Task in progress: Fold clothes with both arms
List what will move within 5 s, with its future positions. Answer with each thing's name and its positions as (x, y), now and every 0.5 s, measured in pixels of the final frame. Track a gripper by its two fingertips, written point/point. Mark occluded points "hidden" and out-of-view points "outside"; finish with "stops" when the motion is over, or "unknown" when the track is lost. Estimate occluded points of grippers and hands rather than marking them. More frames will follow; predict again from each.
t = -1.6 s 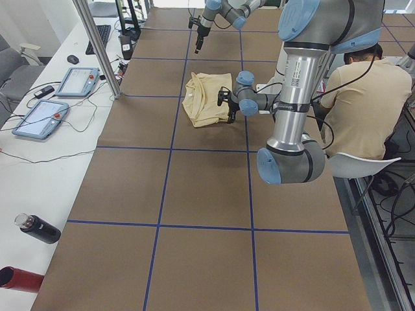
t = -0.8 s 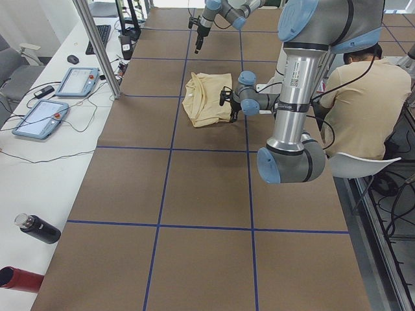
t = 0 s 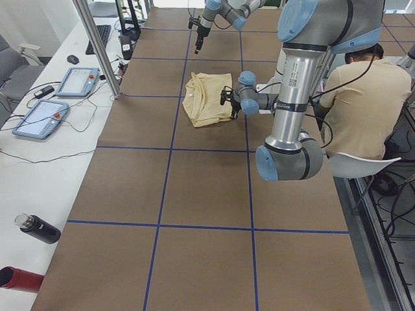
pale yellow shirt: (208, 98) (205, 101) (202, 103) (193, 110) (183, 117) (180, 119) stops
robot's left gripper: (232, 120)/(232, 117) (229, 118)/(229, 118) (210, 125)/(210, 125) (169, 128)/(169, 128) (145, 119)/(146, 119) (140, 123)/(146, 117) (143, 128)/(153, 119) stops
robot's right gripper: (196, 54)/(197, 47) (196, 54)/(197, 47) (196, 54)/(197, 47) (196, 55)/(197, 48) (197, 56)/(197, 48) (195, 60)/(196, 53) (195, 74)/(199, 67) (196, 93)/(201, 86) (202, 99)/(205, 95) (203, 100)/(206, 96) (203, 102)/(205, 98)

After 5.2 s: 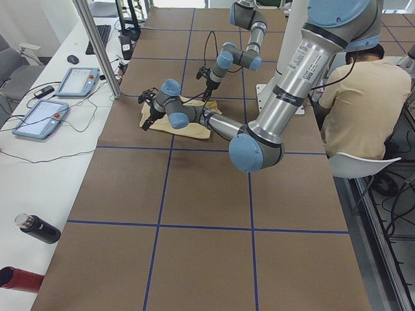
pale yellow shirt: (180, 119) (186, 114) (193, 109) (198, 105) (199, 104) stops
robot's right gripper: (203, 103)/(205, 99) (204, 103)/(205, 101) (206, 98)/(206, 98) (213, 86)/(213, 85) (218, 86)/(218, 85) (220, 85)/(221, 84) (215, 84)/(217, 78) (205, 93)/(208, 83) (203, 99)/(203, 89) (204, 98)/(203, 90) (205, 87)/(203, 78)

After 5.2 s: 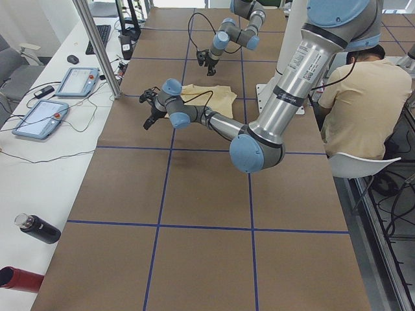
robot's left gripper: (146, 129)/(156, 119) (146, 128)/(156, 119) (146, 128)/(156, 118) (147, 128)/(157, 118) (147, 128)/(157, 118) (148, 128)/(157, 118) (148, 128)/(157, 118) (149, 127)/(158, 117) (166, 118)/(174, 106) (204, 116)/(208, 102) (221, 120)/(223, 107)
robot's right gripper: (207, 79)/(205, 70) (207, 71)/(205, 62) (188, 86)/(189, 78) (179, 94)/(180, 87) (181, 95)/(182, 91) (183, 90)/(183, 90) (185, 84)/(185, 84) (184, 83)/(184, 79) (189, 74)/(190, 65) (208, 70)/(209, 62) (211, 71)/(213, 64)

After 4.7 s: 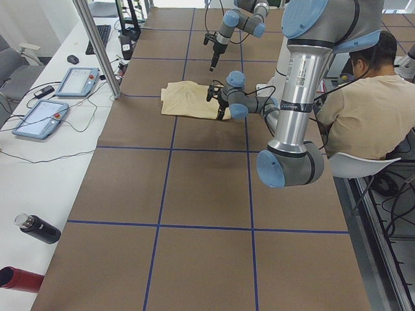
robot's left gripper: (215, 118)/(218, 105) (223, 120)/(225, 110) (225, 120)/(227, 112) (227, 120)/(229, 113) (228, 120)/(229, 113) (228, 117)/(228, 115) stops
robot's right gripper: (211, 71)/(212, 64) (211, 71)/(213, 64) (212, 72)/(213, 64) (212, 72)/(213, 65) (212, 72)/(214, 65) (212, 73)/(214, 65) (217, 78)/(220, 71) (220, 87)/(222, 81) (219, 89)/(220, 84) stops

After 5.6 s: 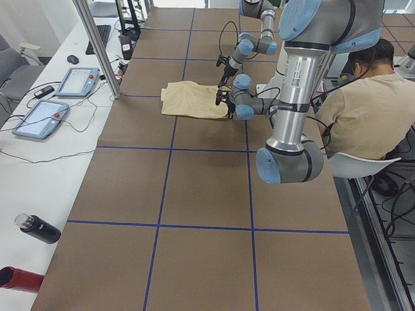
pale yellow shirt: (197, 100) (197, 100) (201, 98) (207, 95) (207, 95) (205, 95) (203, 96) (200, 98) stops
robot's left gripper: (228, 116)/(228, 116) (228, 115)/(228, 115) (230, 106)/(230, 106) (237, 95)/(237, 95) (244, 90)/(244, 90) (230, 92)/(230, 91) (212, 92)/(212, 92) (200, 96)/(200, 95) (190, 101)/(190, 100) (182, 106)/(185, 99) (171, 112)/(178, 102)
robot's right gripper: (219, 89)/(219, 86) (219, 88)/(219, 88) (219, 84)/(219, 84) (227, 76)/(227, 76) (232, 69)/(232, 69) (217, 72)/(217, 72) (205, 73)/(205, 73) (197, 75)/(197, 75) (192, 77)/(192, 76) (184, 82)/(187, 77) (190, 80)/(194, 72)

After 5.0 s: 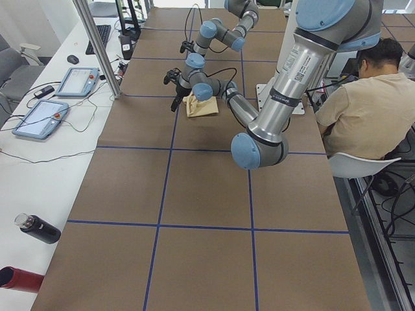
pale yellow shirt: (200, 101) (200, 101) (200, 101) (196, 100) (191, 99) (186, 98) stops
robot's left gripper: (170, 112)/(178, 103) (165, 115)/(174, 106) (165, 115)/(174, 106) (165, 115)/(174, 106) (165, 115)/(174, 106) (165, 115)/(174, 106) (166, 115)/(175, 106) (169, 115)/(178, 105) (170, 121)/(182, 112) (164, 156)/(178, 144) (169, 196)/(180, 178)
robot's right gripper: (191, 80)/(194, 72) (202, 94)/(207, 85) (203, 102)/(208, 93) (203, 101)/(205, 95) (185, 93)/(185, 92) (168, 87)/(169, 86) (168, 88)/(170, 81) (173, 71)/(176, 61) (187, 37)/(186, 29) (200, 9)/(198, 1) outside

